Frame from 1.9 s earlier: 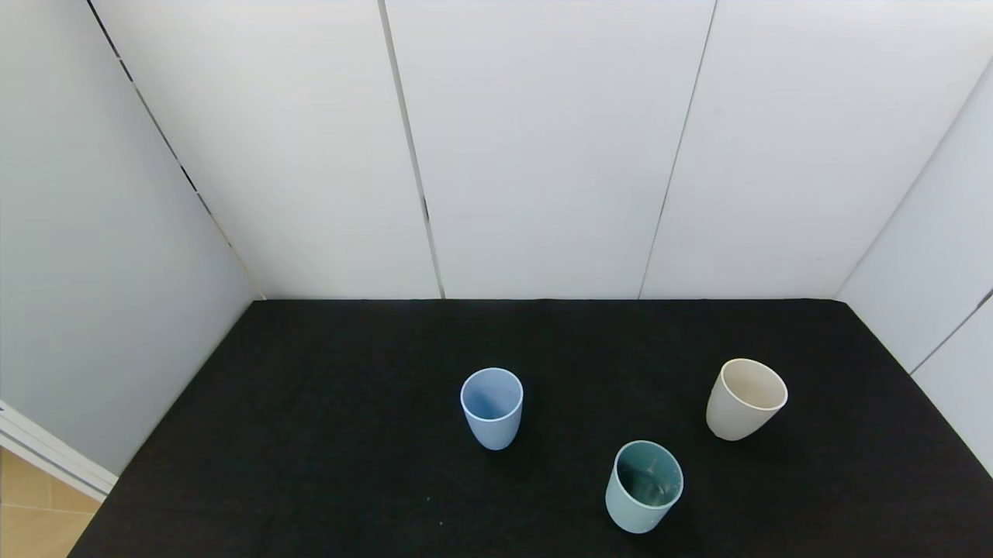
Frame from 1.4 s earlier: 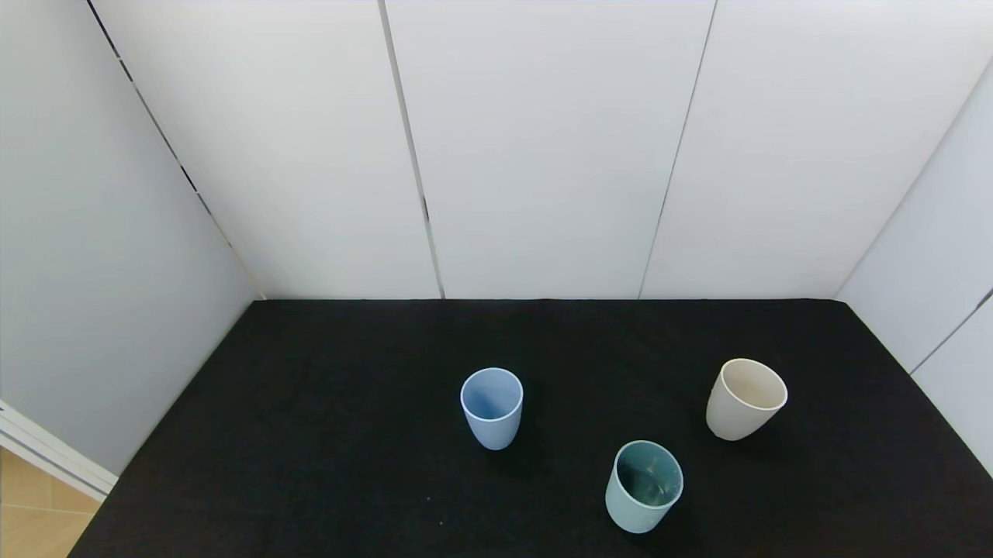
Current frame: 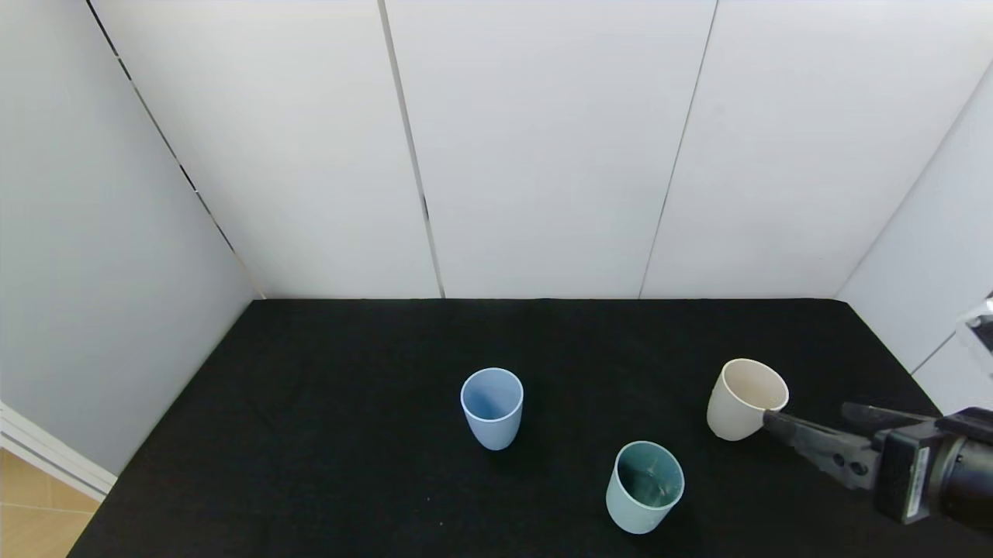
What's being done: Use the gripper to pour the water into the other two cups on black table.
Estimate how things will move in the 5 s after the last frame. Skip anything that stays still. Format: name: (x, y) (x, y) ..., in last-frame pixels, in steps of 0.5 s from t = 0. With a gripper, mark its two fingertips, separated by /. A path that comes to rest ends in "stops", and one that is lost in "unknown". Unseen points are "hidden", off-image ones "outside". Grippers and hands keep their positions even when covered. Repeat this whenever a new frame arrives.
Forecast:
teal cup: (644, 487) (644, 487) (644, 487) (644, 487) (644, 487) (645, 487) (647, 485) (653, 479) (659, 474) (694, 437) (748, 380)
robot's right gripper: (772, 419)/(845, 410) (700, 492)/(770, 470) (654, 532)/(729, 505) (618, 525)/(688, 497) (604, 501)/(673, 476) (601, 492)/(669, 469) (605, 489)/(673, 468) (615, 488)/(662, 473) (621, 475)/(670, 462) (650, 442)/(702, 430) (714, 374)/(770, 371)

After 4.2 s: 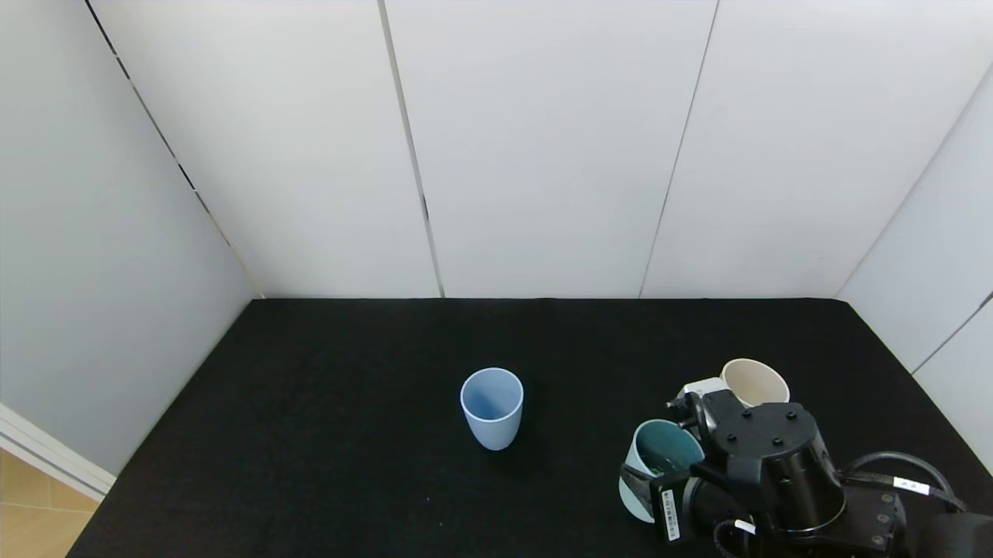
teal cup: (661, 471) (715, 414) (772, 369) (832, 355) (872, 357) (866, 358) (850, 351) (836, 347) (823, 347) (809, 347) (799, 354)
robot's right gripper: (630, 469)/(680, 455) (674, 413)/(728, 406) (744, 356)/(802, 354) (794, 350)/(858, 347) (833, 358)/(897, 343) (834, 366)/(890, 339) (830, 372)/(872, 333) (819, 371)/(853, 328) (816, 371)/(842, 324) (799, 369)/(820, 321) (796, 373)/(813, 325)

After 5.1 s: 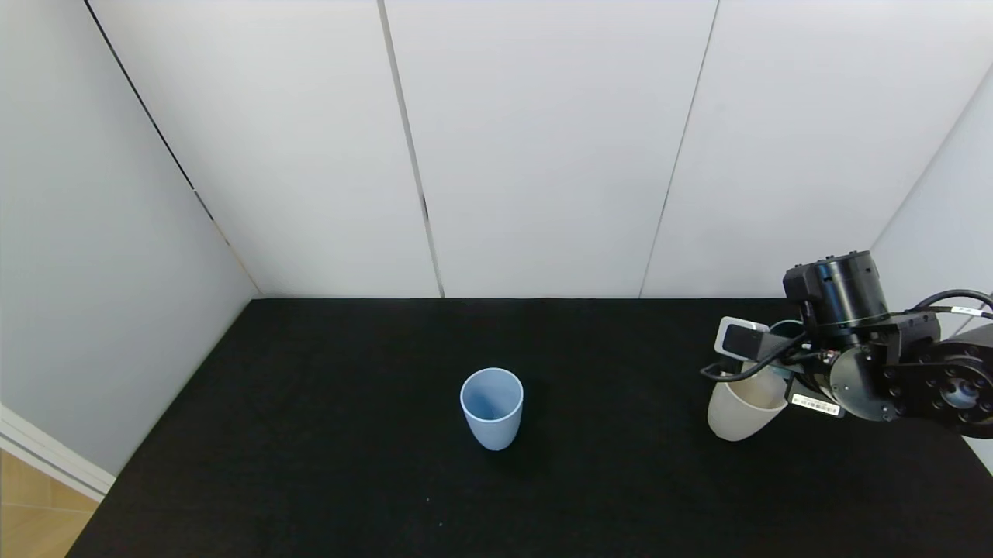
teal cup: (797, 355) (796, 355) (799, 355) (802, 348) (805, 340) (786, 323) (701, 322) (613, 325) (555, 330) (543, 338) (535, 347)
robot's right gripper: (799, 374)/(814, 326) (805, 374)/(812, 324) (814, 373)/(816, 322) (804, 378)/(816, 329) (797, 362)/(821, 314) (765, 343)/(807, 299) (665, 337)/(715, 298) (569, 337)/(617, 297) (541, 350)/(575, 308) (528, 358)/(550, 314) (521, 361)/(532, 315)

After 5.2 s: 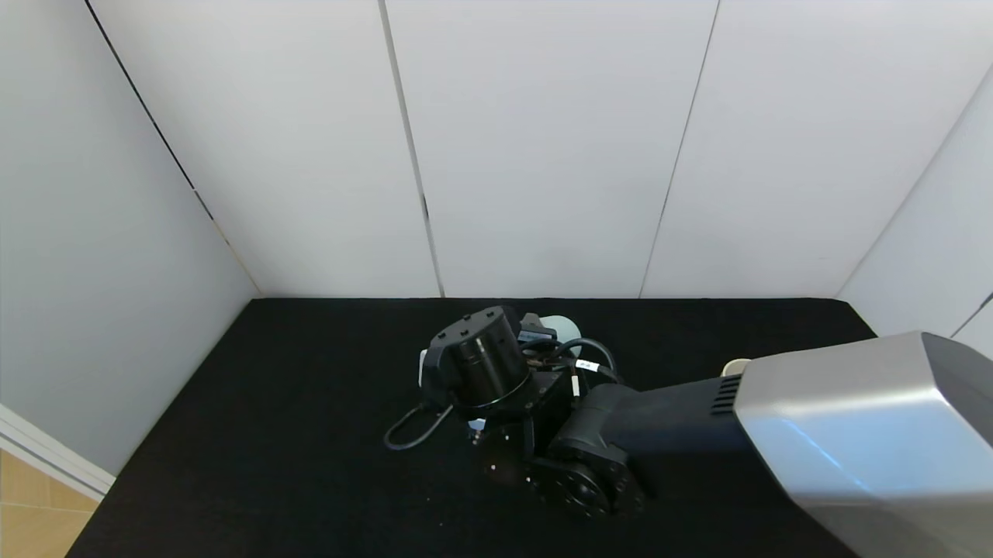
teal cup: (537, 352) (543, 363) (543, 357) (537, 334) (530, 312) (530, 305) (541, 329) (552, 352) (562, 379) (577, 412) (595, 438)
robot's right gripper: (523, 367)/(531, 321) (532, 385)/(533, 337) (535, 378)/(531, 331) (528, 347)/(519, 301) (526, 334)/(512, 289) (528, 326)/(510, 283) (529, 327)/(514, 283) (535, 361)/(538, 314) (535, 394)/(566, 351) (533, 421)/(577, 387) (552, 443)/(601, 417)

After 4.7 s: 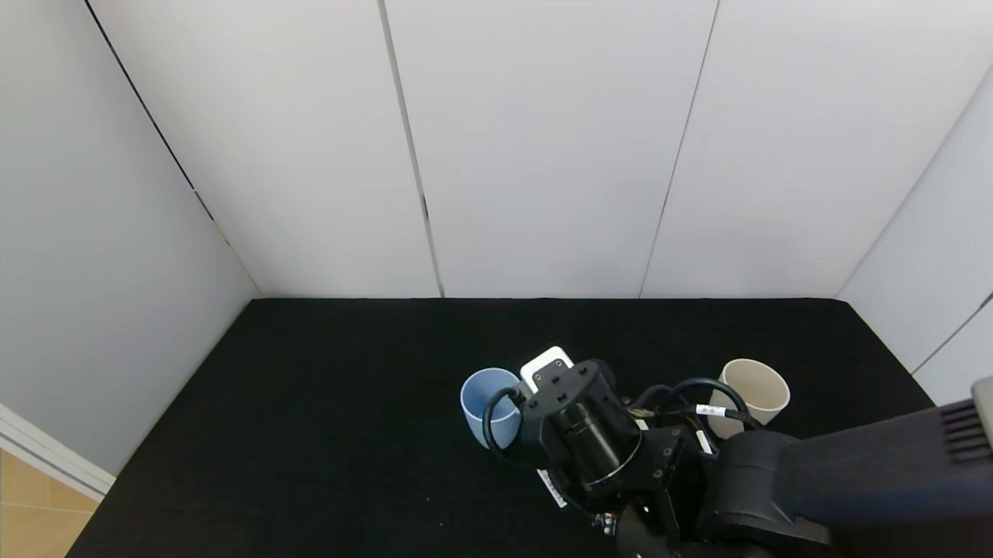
teal cup: (586, 428) (602, 447) (610, 454) stops
robot's right gripper: (547, 437)/(594, 406) (558, 453)/(606, 428) (568, 461)/(615, 436) (570, 463)/(616, 439) (566, 467)/(625, 436) (572, 434)/(641, 404) (607, 421)/(686, 391) (705, 452)/(801, 418) (814, 451)/(921, 427) (873, 461)/(980, 440) (929, 478)/outside

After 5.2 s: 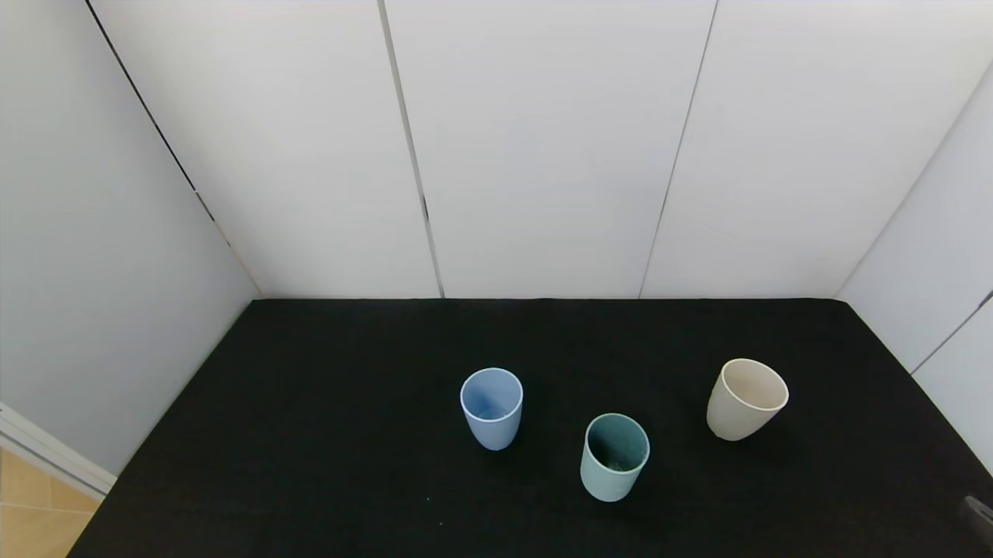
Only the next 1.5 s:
robot's right gripper: (974, 504)/outside outside outside outside

